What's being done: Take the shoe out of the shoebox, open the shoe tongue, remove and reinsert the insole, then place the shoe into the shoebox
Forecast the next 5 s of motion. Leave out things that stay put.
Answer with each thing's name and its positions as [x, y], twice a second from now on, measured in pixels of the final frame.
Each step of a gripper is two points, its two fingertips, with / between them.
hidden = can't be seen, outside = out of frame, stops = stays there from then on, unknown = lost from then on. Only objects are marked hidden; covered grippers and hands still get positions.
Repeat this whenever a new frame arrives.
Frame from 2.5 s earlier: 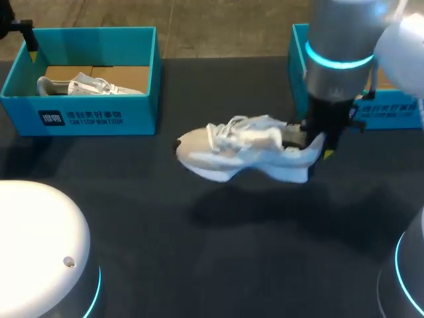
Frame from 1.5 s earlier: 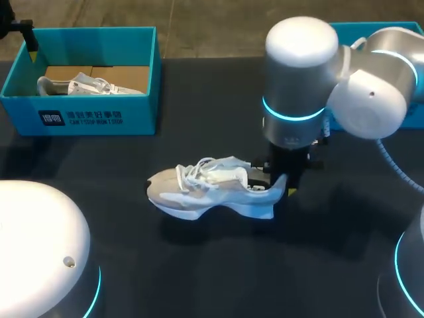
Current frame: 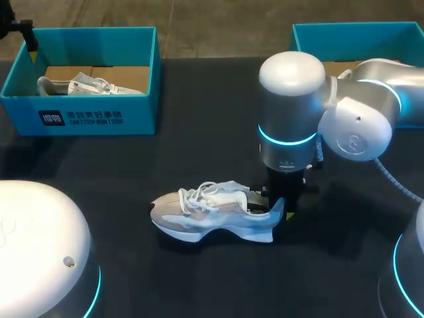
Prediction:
robot's right gripper: [278, 216]/[284, 217] [274, 220]/[280, 220] [276, 218]/[282, 219] [274, 218]/[280, 218] [270, 218]/[280, 218] [255, 216]/[283, 216] [247, 205]/[285, 202] [257, 192]/[291, 182] [267, 189]/[296, 178] [286, 197]/[301, 175] [299, 207]/[297, 175]

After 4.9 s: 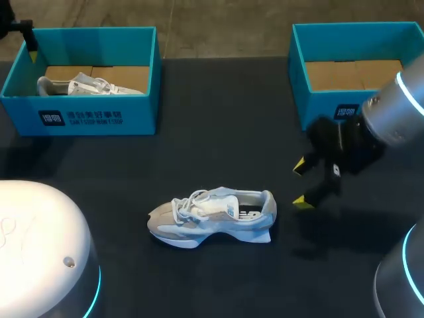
robot's right gripper: [297, 205]/[298, 175] [303, 210]/[300, 177] [305, 210]/[301, 177] [303, 219]/[302, 190] [289, 225]/[289, 197] [279, 229]/[278, 199] [270, 231]/[269, 201] [265, 232]/[264, 201] [260, 232]/[259, 201] [254, 232]/[253, 201] [251, 233]/[249, 203]

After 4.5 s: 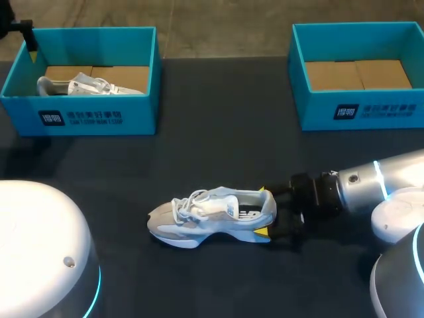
robot's left gripper: [31, 59]/outside [31, 59]/outside [31, 59]/outside [31, 60]/outside [47, 67]/[8, 75] [73, 80]/[42, 98] [73, 79]/[51, 101] [77, 97]/[68, 121] [95, 130]/[107, 152] [94, 137]/[123, 152] [114, 171]/[154, 172]

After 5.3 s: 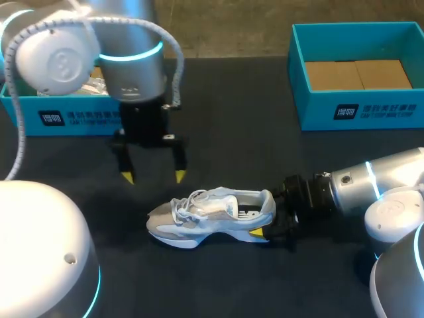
robot's left gripper: [134, 180]/[175, 178] [151, 180]/[191, 179] [177, 188]/[217, 188] [202, 197]/[240, 199] [205, 204]/[240, 208] [200, 209]/[229, 213] [196, 205]/[215, 206] [203, 207]/[218, 208] [212, 204]/[214, 205] [195, 197]/[197, 197] [169, 198]/[170, 198]

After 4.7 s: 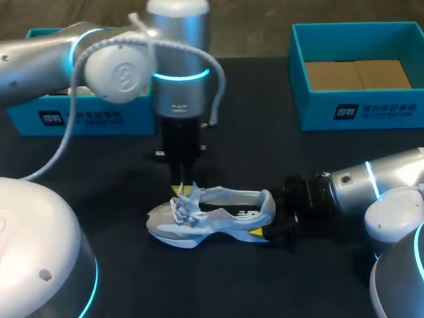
robot's left gripper: [182, 194]/[184, 194] [163, 202]/[165, 202] [152, 208]/[160, 206] [142, 187]/[175, 183] [164, 172]/[178, 176] [183, 171]/[183, 171] [192, 165]/[192, 166] [219, 175]/[219, 176] [224, 196]/[224, 196] [221, 197]/[221, 198] [228, 209]/[228, 209]

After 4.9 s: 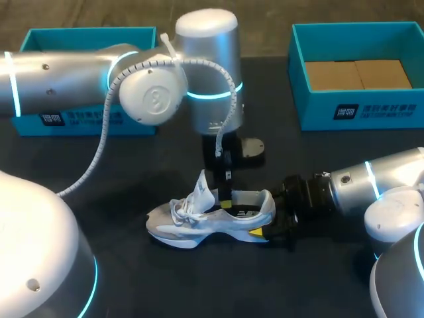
black and blue insole: [220, 217] [220, 217] [220, 217] [220, 217] [220, 217] [220, 216] [220, 214] [219, 207] [219, 204] stops
robot's left gripper: [226, 206]/[227, 206] [228, 219]/[228, 219] [221, 230]/[221, 230] [223, 224]/[224, 234] [223, 219]/[225, 230] [224, 214]/[226, 223] [226, 215]/[226, 217] [221, 206]/[221, 207] [217, 205]/[216, 206] [223, 200]/[223, 201] [227, 194]/[227, 204]

